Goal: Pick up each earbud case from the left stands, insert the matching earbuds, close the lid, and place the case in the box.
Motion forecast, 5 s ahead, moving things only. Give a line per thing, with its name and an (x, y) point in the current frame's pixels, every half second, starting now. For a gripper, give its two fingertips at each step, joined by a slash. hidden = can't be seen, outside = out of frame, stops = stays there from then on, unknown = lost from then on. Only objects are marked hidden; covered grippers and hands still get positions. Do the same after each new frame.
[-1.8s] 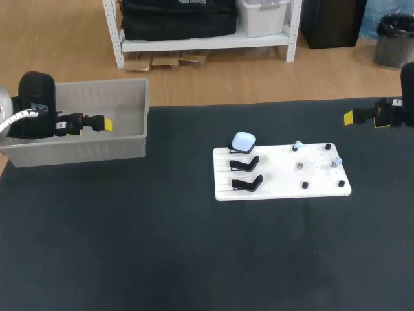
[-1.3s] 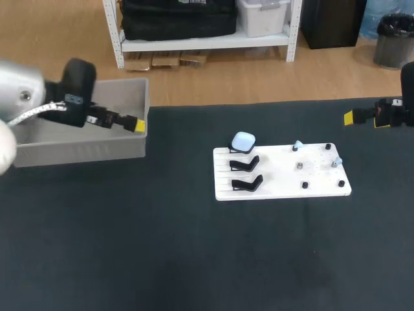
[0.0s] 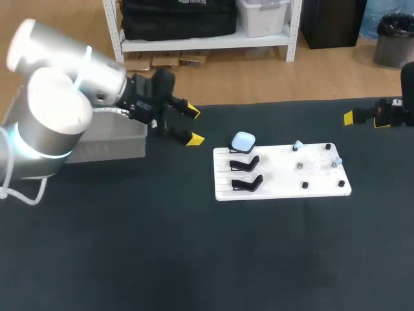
light blue earbud case: (243, 141) (243, 141) (243, 141) (243, 141) (243, 141) (243, 141) (243, 141) (243, 139) (242, 129) (241, 120) (240, 122)
robot's left gripper: (197, 115)/(201, 140) (213, 126)/(214, 143) (224, 132)/(224, 143) (230, 136)/(231, 147) (234, 137)/(235, 147) (238, 139)/(239, 148) (241, 141)/(241, 148) (241, 141)/(241, 147) (240, 126)/(240, 133) (239, 121)/(238, 128) (238, 122)/(238, 129)

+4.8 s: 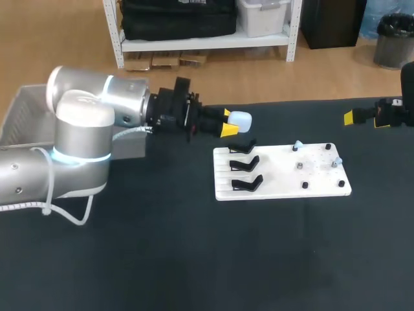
light blue earbud case: (239, 122) (243, 124) (255, 134) (257, 137) stops
robot's left gripper: (238, 122)/(238, 129) (243, 124)/(243, 131) (255, 134)/(255, 141) (256, 138)/(256, 145) stops
robot's right gripper: (347, 123)/(375, 125) (347, 123)/(375, 125) (329, 133)/(356, 130) (295, 144)/(321, 133) (272, 152)/(300, 142) (262, 151)/(292, 142) (260, 149)/(290, 142) (262, 146)/(292, 141) (261, 139)/(291, 134) (288, 137)/(318, 127) (327, 163)/(360, 146)

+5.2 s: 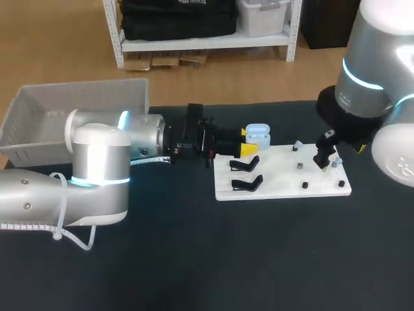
light blue earbud: (337, 161) (337, 161) (337, 161) (337, 161) hidden hidden hidden (295, 124) (294, 125) (285, 125) (279, 123)
robot's right gripper: (324, 169)/(356, 151) (331, 167)/(350, 157) (332, 166)/(349, 158) (335, 167)/(348, 160) (337, 166)/(346, 162) (338, 163)/(343, 161) (335, 147)/(340, 144) (298, 130)/(305, 128) (291, 131)/(298, 128) (283, 131)/(290, 130) (277, 128)/(284, 128)

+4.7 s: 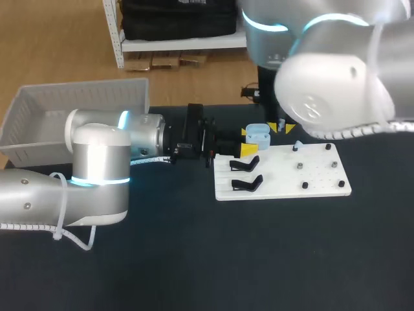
light blue earbud: (281, 124) (278, 122) (267, 128) (266, 129) (265, 130) (265, 132) (263, 131) (264, 134) stops
robot's right gripper: (280, 130)/(288, 131) (277, 128)/(284, 128) (268, 129)/(274, 132) (267, 126)/(272, 129) (269, 128)/(273, 131) (268, 131)/(272, 134) (266, 130)/(270, 133) (267, 133)/(271, 136) (267, 133)/(270, 136) stops

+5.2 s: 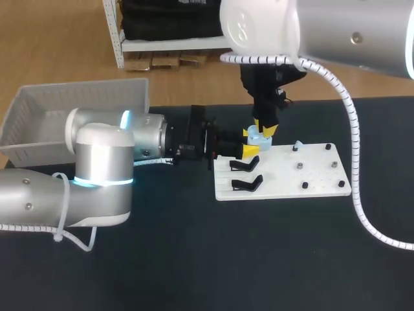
robot's right gripper: (265, 135)/(268, 138) (265, 135)/(269, 138) (265, 136)/(269, 140) (262, 135)/(268, 141) (258, 124)/(267, 131) (282, 110)/(301, 120) (303, 107)/(324, 114) (306, 122)/(325, 129) (302, 133)/(319, 137) (296, 143)/(312, 147) (294, 145)/(308, 149)

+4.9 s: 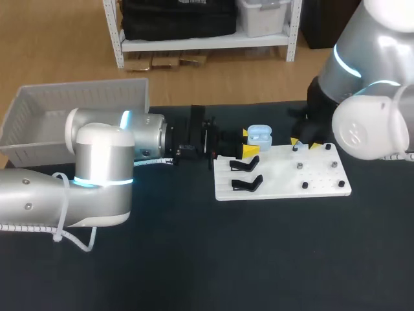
light blue earbud: (298, 144) (298, 144) (298, 145) (299, 145) (299, 145) (299, 145) (299, 145) (300, 140) (307, 120) (301, 109) (293, 102)
robot's right gripper: (296, 145)/(309, 148) (295, 144)/(307, 148) (296, 146)/(306, 149) (297, 147)/(306, 149) (296, 146)/(305, 149) (296, 146)/(304, 148) (297, 147)/(304, 148) (297, 144)/(304, 146) (307, 124)/(313, 126) (306, 100)/(313, 102) (292, 103)/(300, 104)

